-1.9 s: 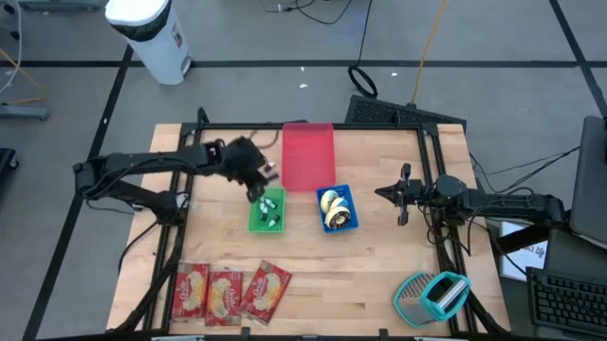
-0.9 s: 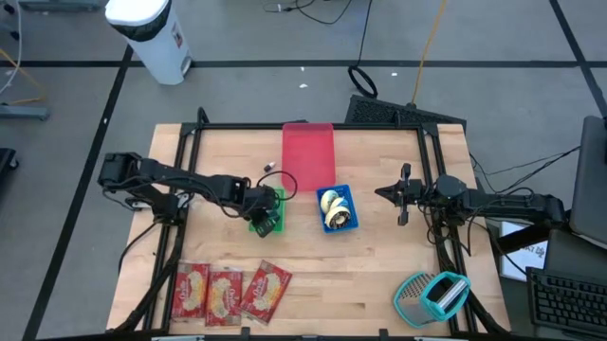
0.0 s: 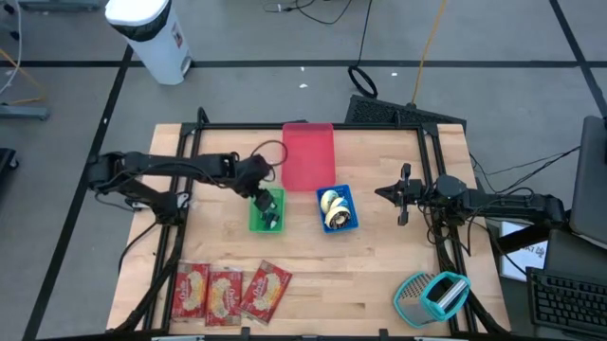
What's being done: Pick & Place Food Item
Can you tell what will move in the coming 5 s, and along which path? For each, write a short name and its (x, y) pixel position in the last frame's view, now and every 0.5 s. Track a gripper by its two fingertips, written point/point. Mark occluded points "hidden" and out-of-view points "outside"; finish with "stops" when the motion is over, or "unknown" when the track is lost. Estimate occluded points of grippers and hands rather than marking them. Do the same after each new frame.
green and white battery: (268, 168) hidden hidden hidden hidden hidden hidden (270, 207) (270, 207) (270, 207) hidden
robot's left gripper: (262, 192)/(270, 200) (265, 160)/(274, 168) (265, 162)/(273, 171) (265, 163)/(272, 170) (267, 163)/(269, 165) (271, 198)/(273, 200) (269, 210)/(271, 213) stops

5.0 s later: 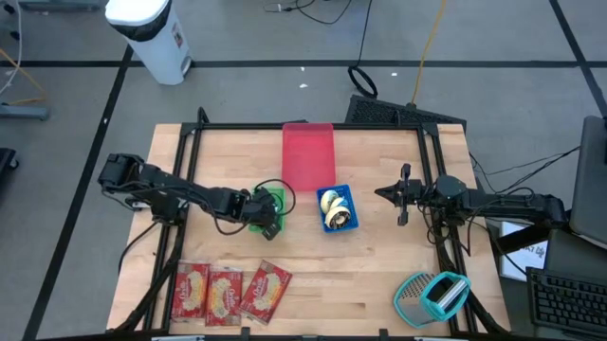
robot's left gripper: (271, 213)/(273, 215) (271, 211)/(273, 213) (271, 212)/(273, 215) (272, 212)/(274, 214) (272, 215)/(274, 217) (274, 211)/(276, 214) (262, 211)/(271, 216) (264, 240)/(271, 250) (209, 268)/(221, 271) (194, 269)/(208, 269) (194, 273)/(207, 274)

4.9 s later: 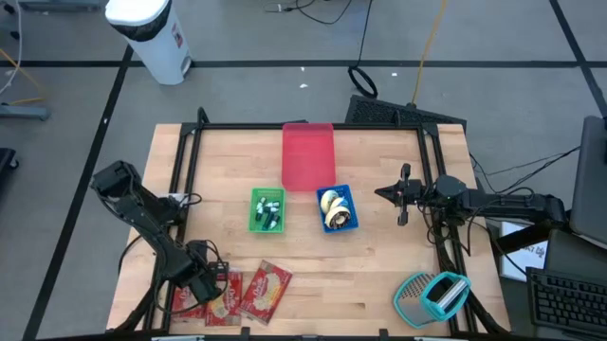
red snack packet: (191, 290) (191, 289) (197, 279) (209, 259) (243, 216) (275, 183) (297, 166) (307, 155) stops
robot's left gripper: (193, 273)/(206, 274) (200, 273)/(208, 274) (205, 262)/(206, 262) (218, 242)/(218, 242) (252, 208)/(252, 208) (304, 145)/(305, 145) (323, 132)/(324, 133) (316, 135)/(318, 136) (311, 134)/(320, 137) (306, 150)/(315, 158) (270, 239)/(277, 249)

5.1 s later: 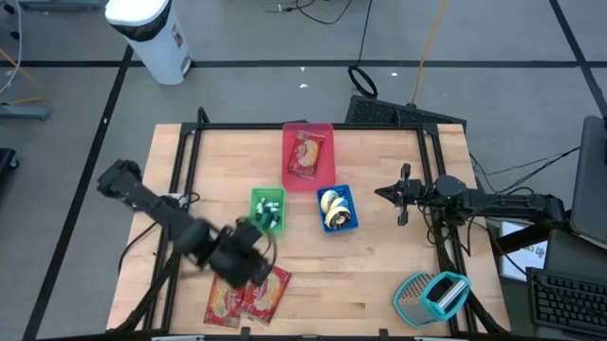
red snack packet: (226, 297) (226, 297) (226, 297) (226, 297) (226, 294) (230, 284) (234, 274) (258, 242) (297, 199) (312, 147) (310, 148)
robot's left gripper: (261, 252)/(269, 261) (215, 279)/(227, 283) (208, 277)/(221, 280) (212, 275)/(225, 278) (218, 273)/(227, 275) (224, 272)/(224, 272) (227, 256)/(227, 256) (253, 224)/(253, 224) (295, 179)/(295, 179) (308, 131)/(308, 131) (314, 127)/(314, 127)

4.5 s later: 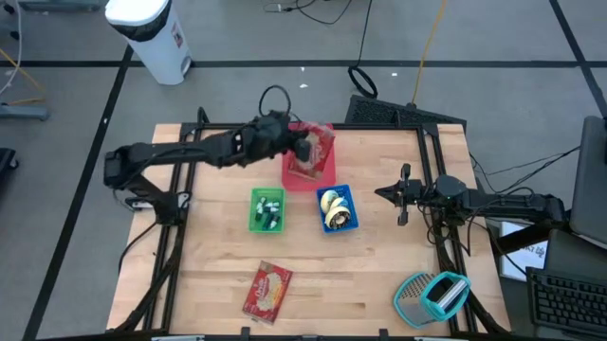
robot's left gripper: (308, 131)/(308, 131) (314, 127)/(314, 127) (310, 128)/(310, 129) (302, 131)/(305, 132) (300, 124)/(309, 127) (309, 151)/(316, 160) (291, 254)/(292, 268) (269, 283)/(275, 293) (260, 266)/(268, 274) (252, 262)/(261, 269) (263, 265)/(271, 273)

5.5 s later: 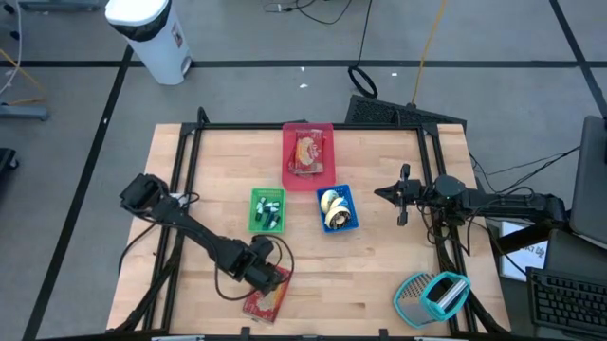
red snack packet: (267, 292) (267, 292) (267, 292) (268, 291) (274, 285) (280, 280) (292, 247) (308, 179) (315, 148) (312, 152) (310, 153)
robot's left gripper: (261, 263)/(269, 270) (261, 262)/(269, 270) (261, 263)/(269, 270) (255, 262)/(264, 270) (259, 268)/(267, 275) (269, 266)/(269, 267) (292, 238)/(292, 238) (299, 152)/(299, 152) (308, 128)/(308, 128) (304, 131)/(306, 132) (300, 126)/(308, 129)

